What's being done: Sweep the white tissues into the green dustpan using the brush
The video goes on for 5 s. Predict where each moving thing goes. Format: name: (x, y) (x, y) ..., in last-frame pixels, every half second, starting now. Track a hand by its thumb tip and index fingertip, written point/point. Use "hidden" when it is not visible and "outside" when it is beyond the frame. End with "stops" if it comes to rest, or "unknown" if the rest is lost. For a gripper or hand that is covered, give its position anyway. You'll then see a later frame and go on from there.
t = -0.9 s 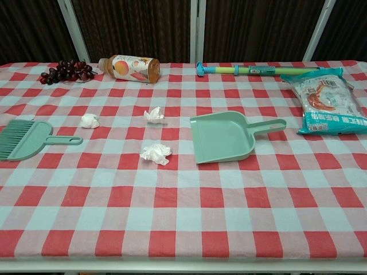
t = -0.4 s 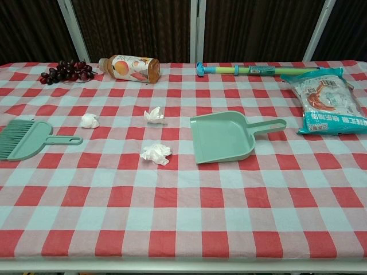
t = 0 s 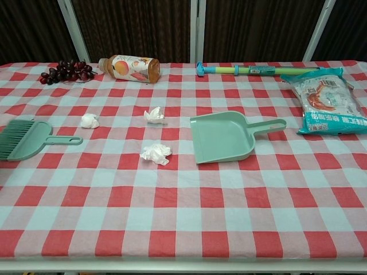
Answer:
green hand brush: (32, 140) (32, 140) (32, 140) (32, 140) (28, 135) (23, 122) (20, 117) (19, 120) (19, 120) (25, 112) (56, 109)
green dustpan: (228, 136) (228, 136) (228, 136) (228, 136) (228, 136) (228, 136) (228, 136) (228, 136) (227, 138) (222, 124) (213, 120)
left robot hand: outside (49, 134)/(57, 110) (56, 145)/(65, 125) (59, 147)/(68, 134) (57, 137)/(63, 126) (51, 120)/(55, 108) (46, 114)/(49, 102) (45, 117)/(48, 104) (47, 116)/(49, 104) (50, 104)/(52, 93) (77, 96)/(77, 86)
right robot hand: outside outside outside outside outside (321, 117)/(298, 93) (296, 124)/(278, 105) (274, 132)/(262, 118) (268, 134)/(257, 121) (263, 121)/(255, 109) (253, 116)/(246, 105)

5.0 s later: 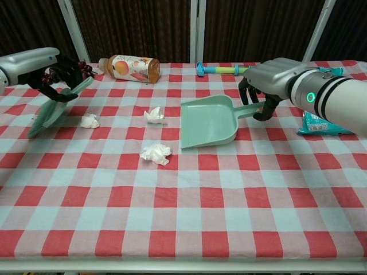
green hand brush: (56, 109) (107, 112) (149, 115) (165, 103) (127, 112) (134, 128) (145, 127) (145, 114) (116, 97) (89, 115) (93, 129)
green dustpan: (213, 120) (202, 124) (189, 126) (187, 127) (199, 137) (190, 145) (169, 145) (163, 142) (175, 137) (177, 140) (177, 140)
small crumpled white tissue: (89, 121) (107, 124) (144, 133) (168, 140) (182, 151) (176, 159) (169, 160) (169, 156) (182, 150) (185, 152) (185, 152)
pointed crumpled white tissue: (154, 116) (154, 116) (155, 117) (175, 119) (185, 128) (175, 136) (159, 136) (160, 130) (173, 125) (175, 128) (175, 128)
large crumpled white tissue: (156, 154) (155, 154) (144, 156) (149, 160) (150, 160) (149, 159) (149, 153) (153, 147) (165, 142) (167, 145) (167, 145)
left robot hand: (77, 96)/(77, 86) (128, 97)/(127, 90) (169, 96)/(166, 91) (181, 81)/(177, 76) (144, 93)/(141, 87) (150, 107)/(146, 102) (163, 105)/(158, 100) (161, 91)/(156, 87) (132, 76)/(128, 70) (108, 99)/(110, 84) (95, 93)/(106, 67)
right robot hand: (253, 116)/(246, 105) (240, 119)/(232, 108) (228, 123)/(220, 111) (225, 124)/(218, 112) (240, 129)/(230, 118) (231, 137)/(221, 126) (210, 141)/(202, 129) (204, 139)/(198, 127) (216, 135)/(209, 121) (232, 137)/(209, 83) (265, 104)/(248, 40)

